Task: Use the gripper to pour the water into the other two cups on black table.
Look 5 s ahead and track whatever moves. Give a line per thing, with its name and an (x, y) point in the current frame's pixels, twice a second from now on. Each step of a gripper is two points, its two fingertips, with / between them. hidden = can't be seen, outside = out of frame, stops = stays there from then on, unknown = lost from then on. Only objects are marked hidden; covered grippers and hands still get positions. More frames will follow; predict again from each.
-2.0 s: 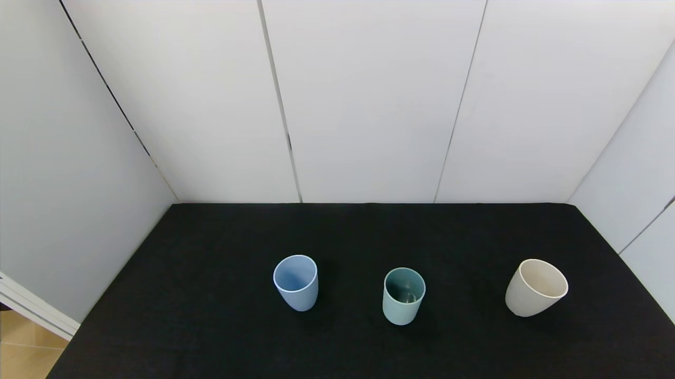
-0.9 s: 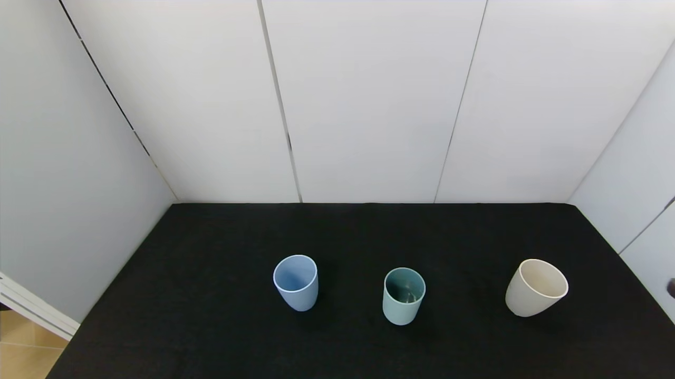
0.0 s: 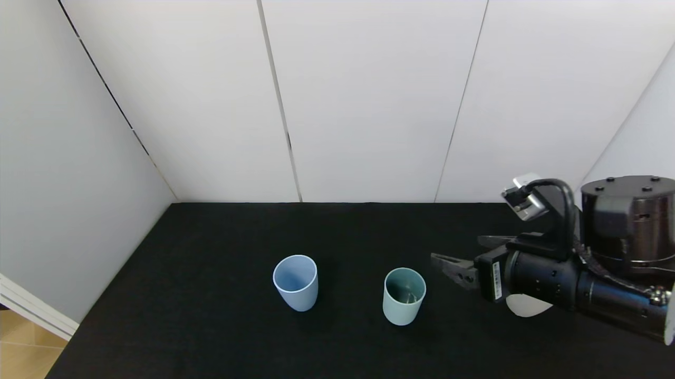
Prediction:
teal cup: (403, 296) (403, 296) (403, 296) (403, 296) (403, 296) (403, 296) (403, 295) (408, 289) (422, 272) (503, 217) (602, 195)
robot's right gripper: (435, 258)/(479, 241) (396, 269)/(438, 252) (390, 275)/(430, 259) (386, 285)/(425, 269) (384, 295)/(423, 277) (381, 301)/(419, 284) (382, 302)/(420, 285) (390, 288)/(417, 277) (403, 270)/(431, 260) (480, 212)/(512, 208) (575, 196)/(615, 180)

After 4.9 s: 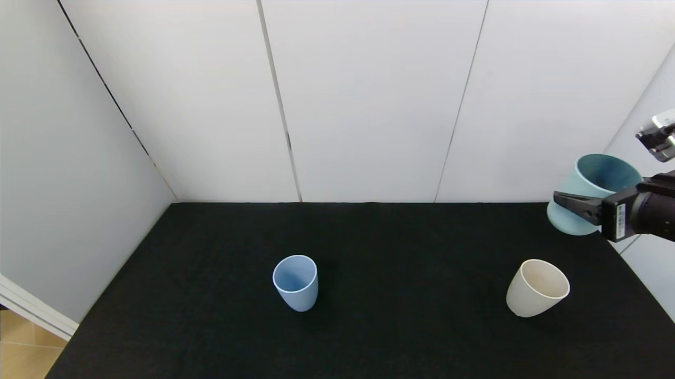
teal cup: (592, 195) (662, 200) (660, 238) (630, 259) (608, 256) (587, 255) (582, 254) (581, 252) stops
robot's right gripper: (563, 195)/(602, 181) (641, 208)/outside (644, 253)/outside (620, 277)/(645, 242) (598, 267)/(620, 234) (573, 260)/(591, 229) (569, 263)/(586, 233) (569, 258)/(585, 228) stops

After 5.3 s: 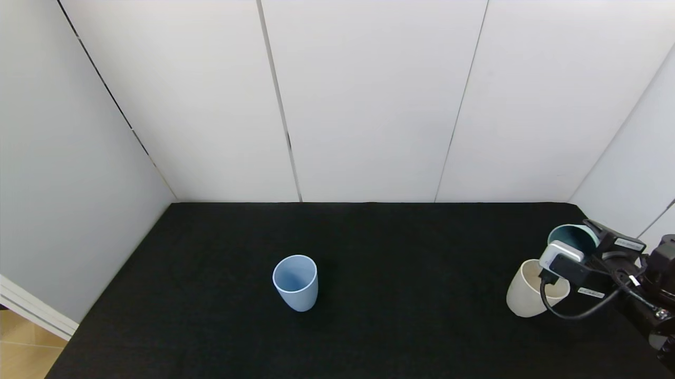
teal cup: (578, 248) (572, 236) (555, 219) (496, 204) (430, 188) (359, 196) (333, 231) (333, 236) (322, 227) stops
robot's right gripper: (567, 254)/(587, 225) (558, 243)/(585, 216) (537, 227)/(571, 201) (485, 203)/(523, 175) (408, 198)/(441, 165) (351, 208)/(373, 171) (335, 238)/(343, 201) (327, 248)/(324, 213) (316, 238)/(307, 206) (319, 239)/(305, 208) (320, 242)/(307, 212)

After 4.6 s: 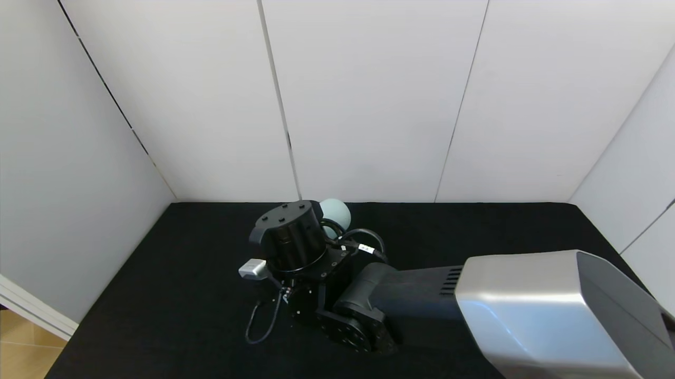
teal cup: (322, 228) (323, 231) (339, 238) (358, 248) (403, 279) (405, 299) (380, 331) (379, 346) stops
robot's right gripper: (319, 239)/(305, 209) (319, 242)/(306, 212) (323, 246)/(322, 212) (350, 257)/(373, 223) (379, 289)/(419, 265) (376, 307)/(416, 284) (357, 341)/(391, 317) (359, 353)/(391, 329) (355, 354)/(395, 325) (372, 319)/(422, 284) (537, 286)/(599, 241)

